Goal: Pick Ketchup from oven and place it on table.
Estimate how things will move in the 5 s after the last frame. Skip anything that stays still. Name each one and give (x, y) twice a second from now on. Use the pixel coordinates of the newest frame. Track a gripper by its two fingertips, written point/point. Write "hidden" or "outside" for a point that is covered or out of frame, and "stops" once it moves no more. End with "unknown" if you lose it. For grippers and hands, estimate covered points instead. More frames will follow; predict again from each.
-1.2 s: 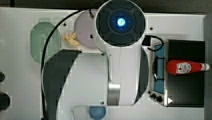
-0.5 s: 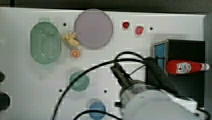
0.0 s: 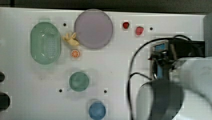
red ketchup bottle: hidden (186, 67) (186, 67) (186, 67) hidden hidden (177, 52) (123, 39) (102, 50) (114, 62) (121, 66)
gripper: (162, 81)/(155, 59) (188, 81)/(186, 61) (192, 75)/(192, 57) (184, 75)/(185, 58) (182, 70)/(182, 58) (188, 73)/(189, 61) (193, 58)/(190, 41) (115, 49)/(105, 35) (94, 64)/(84, 56) (110, 69)/(103, 60) (116, 75)/(110, 66)

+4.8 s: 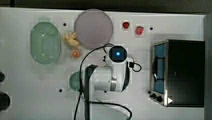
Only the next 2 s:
red ketchup bottle: (122, 64) (120, 67) (119, 70) hidden hidden
gripper: (115, 72)/(109, 64) (115, 77)/(108, 68) (114, 73)/(105, 61) (116, 54)/(105, 37) (119, 66)/(103, 44)

